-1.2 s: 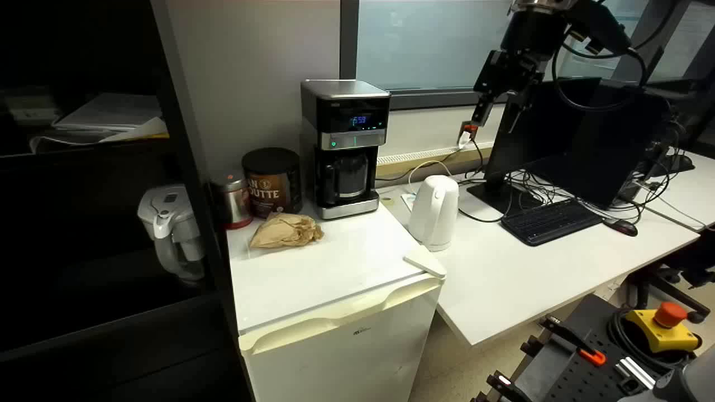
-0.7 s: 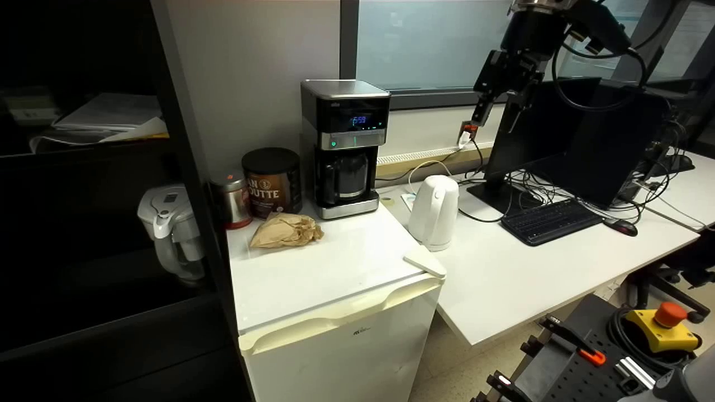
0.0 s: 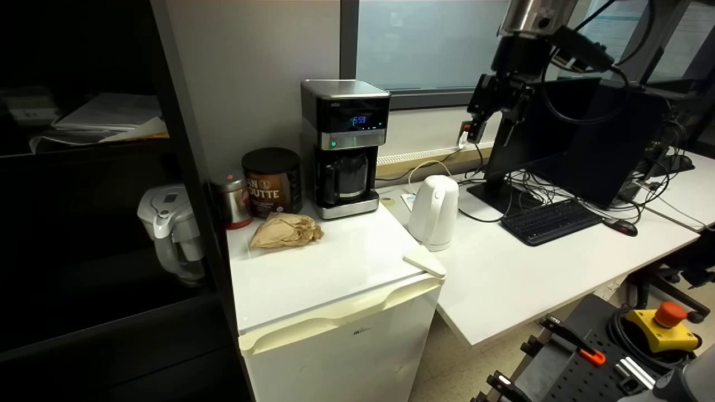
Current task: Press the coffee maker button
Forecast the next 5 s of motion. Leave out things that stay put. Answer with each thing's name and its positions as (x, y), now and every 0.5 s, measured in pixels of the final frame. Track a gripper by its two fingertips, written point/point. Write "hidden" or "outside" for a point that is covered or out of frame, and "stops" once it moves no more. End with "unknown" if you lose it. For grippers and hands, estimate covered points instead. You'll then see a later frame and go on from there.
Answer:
gripper: (500, 144)/(474, 143) (491, 163)/(470, 176) (475, 169)/(469, 184) (446, 155)/(446, 155) (423, 142)/(423, 143) (411, 135)/(411, 135) (400, 134)/(399, 134) (393, 136)/(393, 136) (386, 135)/(386, 135) (381, 134)/(381, 134) (378, 134)/(378, 134)

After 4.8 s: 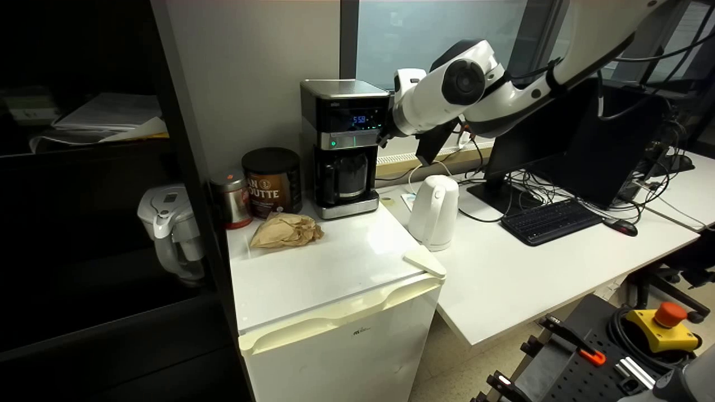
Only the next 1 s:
gripper: (379, 134)/(379, 134) (377, 136)/(377, 136) (366, 156)/(366, 156)

